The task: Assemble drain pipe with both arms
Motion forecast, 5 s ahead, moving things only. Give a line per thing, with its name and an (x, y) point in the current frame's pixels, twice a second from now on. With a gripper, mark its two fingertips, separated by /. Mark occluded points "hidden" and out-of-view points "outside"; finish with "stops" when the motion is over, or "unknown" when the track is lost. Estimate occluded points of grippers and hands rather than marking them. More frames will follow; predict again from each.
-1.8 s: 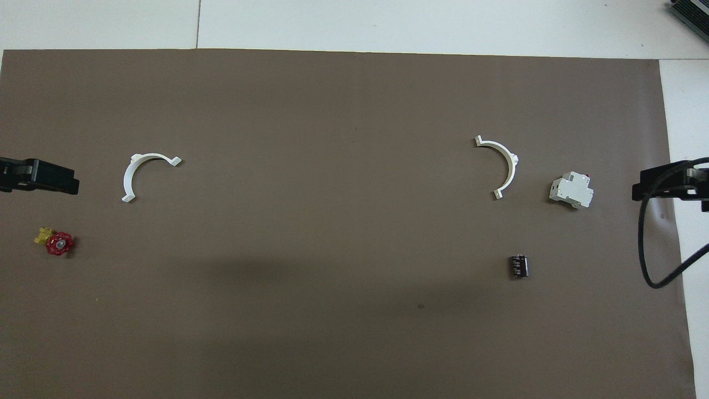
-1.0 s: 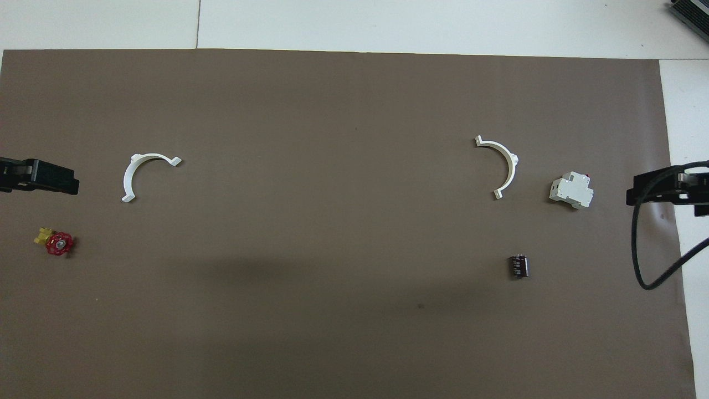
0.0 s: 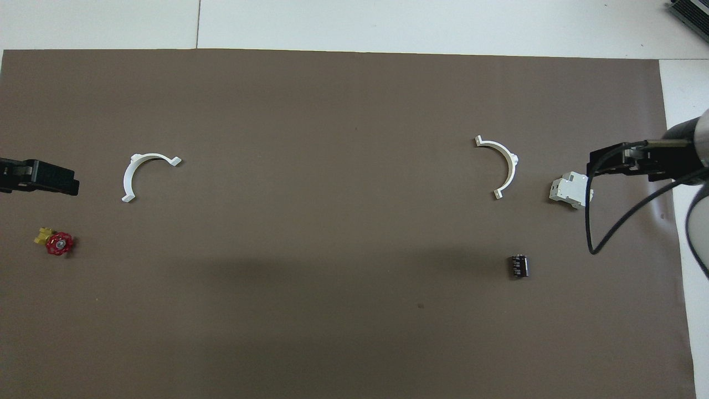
white half-ring pipe clamp: (502, 165) (502, 165) (502, 165) (502, 165) (502, 165) (501, 164) (495, 163) (445, 169) (400, 185) (368, 198) (354, 204)
robot's left gripper: (70, 186)/(8, 185) (71, 187)/(9, 186) (68, 181)/(7, 176) (70, 177)/(13, 166) (94, 163)/(44, 149) (114, 160)/(70, 145) (128, 167)/(87, 151) (135, 164)/(98, 150) (141, 163)/(106, 150) (143, 164)/(111, 151) (141, 163)/(112, 152)
robot's right gripper: (650, 174)/(592, 170) (577, 136)/(532, 145) (537, 136)/(504, 156) (525, 139)/(496, 158) (519, 143)/(498, 157) (508, 149)/(504, 152) (506, 148)/(503, 149) (452, 155)/(449, 156) (406, 174)/(402, 175) (369, 188)/(366, 189) (361, 193)/(358, 194)

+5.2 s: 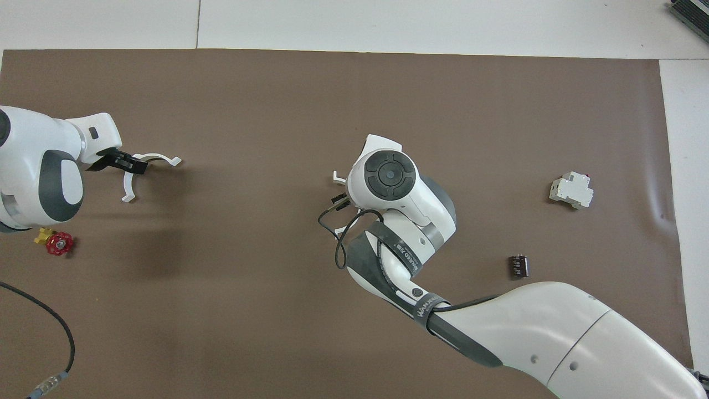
white half-ring pipe clamp: (145, 172) (145, 172) (144, 168) (143, 164) (142, 163) (153, 157) (182, 154) (216, 160) (252, 167) (278, 175) (291, 182)
robot's left gripper: (141, 163)/(113, 152) (138, 162)/(114, 150) (131, 158)/(124, 154) (131, 157)/(123, 154) (129, 155)/(121, 151) (132, 149)/(124, 146) (172, 148)/(163, 146) (213, 155)/(205, 154) (241, 162)/(233, 161) (268, 172)/(260, 171) (281, 179)/(273, 178)
robot's right gripper: (360, 192)/(357, 194) (356, 195)/(353, 196) (357, 196)/(354, 197) (357, 197)/(354, 198) (367, 192)/(345, 203) (371, 182)/(336, 199) (420, 147)/(377, 158) (519, 121)/(469, 118) (624, 153)/(566, 145) (698, 192)/(633, 184) outside/(654, 196)

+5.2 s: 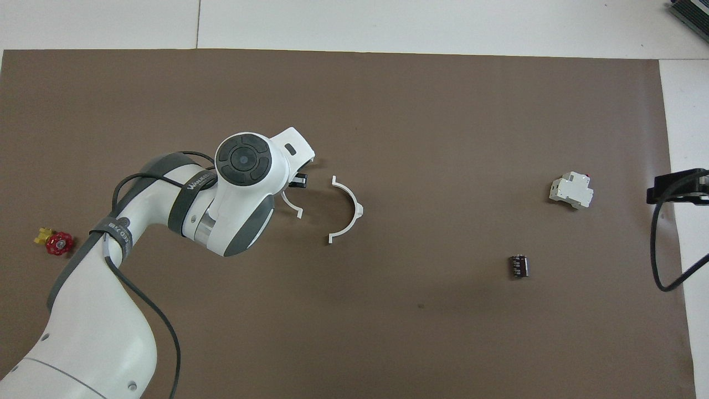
white half-ring pipe clamp: (294, 184) (300, 192) (306, 200) (306, 202) (307, 204) (308, 206) stops
robot's left gripper: (283, 181)/(275, 180) (290, 189)/(282, 188) (295, 196)/(286, 195) (296, 198)/(287, 197) (296, 199)/(288, 197) (300, 200)/(292, 198) (300, 201)/(292, 200) (301, 202)/(293, 201) stops
robot's right gripper: outside/(656, 197) outside/(648, 203) (706, 210)/(640, 204) (706, 210)/(640, 204) (706, 210)/(640, 204) (705, 210)/(639, 204) (703, 210)/(637, 204) (703, 211)/(637, 204) (703, 211)/(637, 205) outside/(642, 206) outside/(644, 207)

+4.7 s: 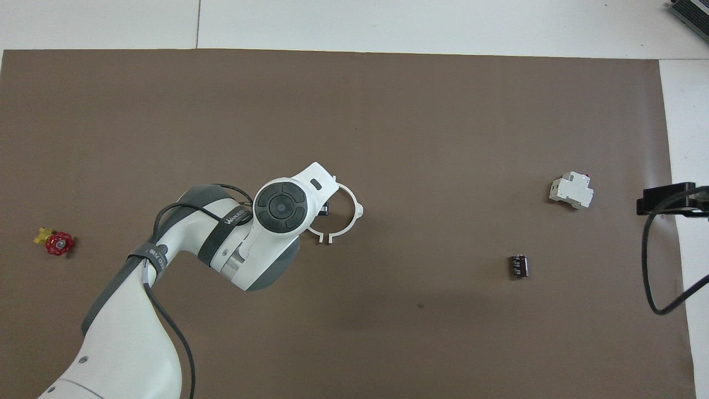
robot's left gripper: (301, 205)/(293, 205) (304, 205)/(296, 205) (305, 205)/(297, 205) (305, 205)/(297, 205) (305, 205)/(297, 205) (305, 205)/(297, 205) (305, 205)/(297, 205) (318, 204)/(287, 205) (322, 202)/(283, 203) (303, 186)/(262, 190) (253, 173)/(208, 177)

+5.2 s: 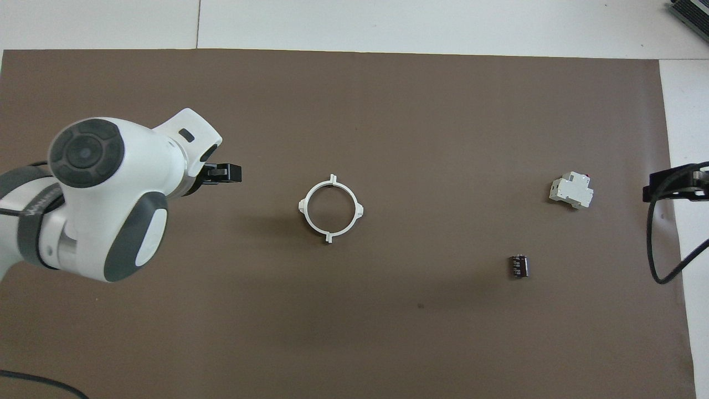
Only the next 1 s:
robot's left gripper: (226, 174)/(178, 176) (142, 161)/(86, 161) (76, 154)/(11, 153)
robot's right gripper: outside/(649, 194) outside/(653, 191) outside/(668, 196)

